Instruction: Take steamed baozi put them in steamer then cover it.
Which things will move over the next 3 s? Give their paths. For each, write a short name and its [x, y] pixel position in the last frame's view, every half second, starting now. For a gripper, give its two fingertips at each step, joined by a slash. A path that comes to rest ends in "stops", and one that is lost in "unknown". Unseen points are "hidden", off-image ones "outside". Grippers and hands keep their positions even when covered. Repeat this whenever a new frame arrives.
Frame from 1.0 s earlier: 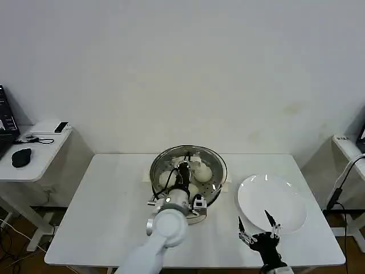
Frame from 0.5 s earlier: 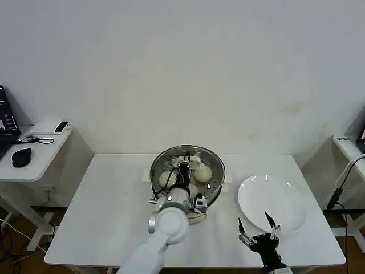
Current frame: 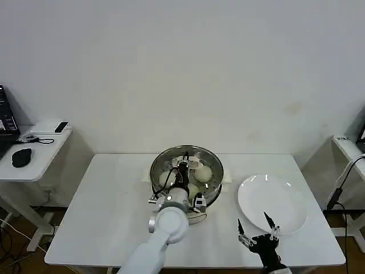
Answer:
robot's left gripper: [191, 155]/[191, 155] [191, 150]/[191, 163] [191, 150]/[192, 165] [185, 152]/[187, 167] [138, 153]/[151, 167] [93, 172]/[117, 175] [83, 195]/[108, 193]
robot's right gripper: [240, 216]/[262, 211] [240, 216]/[262, 211] [239, 217]/[260, 211] [239, 219]/[261, 213] [247, 216]/[269, 210] [256, 206]/[277, 200] [255, 208]/[276, 202]

